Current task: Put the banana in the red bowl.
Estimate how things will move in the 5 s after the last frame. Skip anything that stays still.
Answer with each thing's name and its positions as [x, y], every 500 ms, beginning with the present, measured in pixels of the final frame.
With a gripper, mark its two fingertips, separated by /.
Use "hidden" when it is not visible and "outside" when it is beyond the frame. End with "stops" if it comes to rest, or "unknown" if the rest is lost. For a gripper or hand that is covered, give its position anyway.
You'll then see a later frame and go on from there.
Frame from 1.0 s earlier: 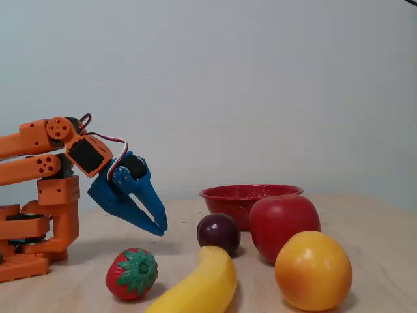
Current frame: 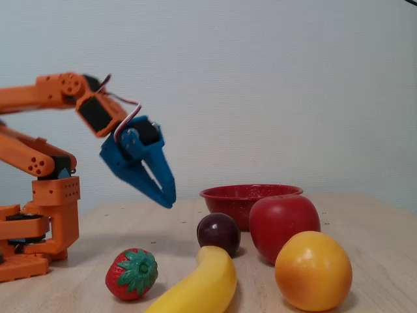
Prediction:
yellow banana: [198, 291] [198, 291] [198, 291] [198, 291] [200, 291] [203, 291] [186, 264] [205, 177] [231, 117] [228, 130] [237, 179]
blue gripper: [170, 208]/[174, 202] [188, 203]/[194, 197] [178, 241]/[193, 239] [183, 265]/[231, 264] [190, 283]/[254, 290] [195, 290]/[254, 301] [189, 262]/[240, 273] [206, 174]/[257, 181] [220, 119]/[261, 114] [220, 137]/[245, 121] [230, 187]/[253, 173]

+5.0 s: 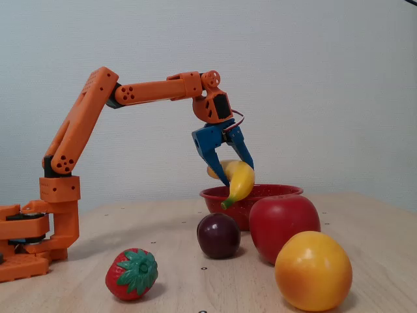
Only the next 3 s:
yellow banana: [237, 179] [240, 181] [263, 185] [281, 182] [248, 186] [271, 180] [278, 179]
blue gripper: [230, 187]/[253, 173] [231, 190]/[257, 179] [238, 156]/[248, 150] [214, 115]/[219, 109] [159, 198]/[164, 192] [154, 237]/[158, 231] [156, 237]/[161, 231]

